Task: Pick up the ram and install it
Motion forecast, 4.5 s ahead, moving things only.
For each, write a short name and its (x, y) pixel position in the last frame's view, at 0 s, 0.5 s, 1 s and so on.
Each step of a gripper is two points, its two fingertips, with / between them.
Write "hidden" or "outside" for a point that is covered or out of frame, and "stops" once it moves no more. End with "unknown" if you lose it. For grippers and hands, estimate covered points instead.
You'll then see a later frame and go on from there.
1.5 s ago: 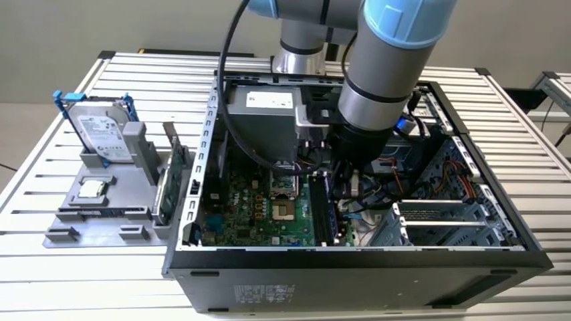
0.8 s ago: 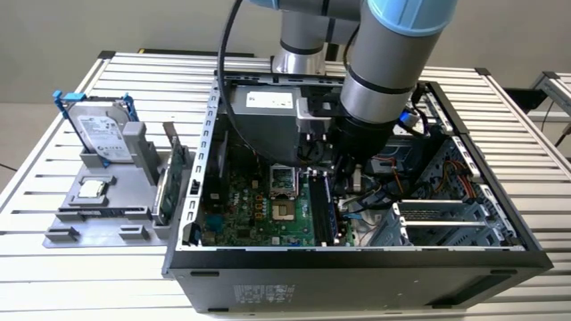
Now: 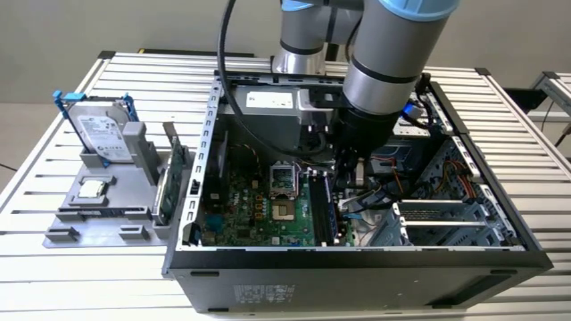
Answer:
gripper: (338, 189)/(338, 189) (338, 186)/(338, 186) (339, 185)/(339, 185) (340, 183)/(340, 183) (341, 181)/(341, 181) (342, 178)/(342, 178) (343, 173)/(343, 173) (345, 169)/(345, 169) (347, 164)/(347, 164) (348, 159)/(348, 159)

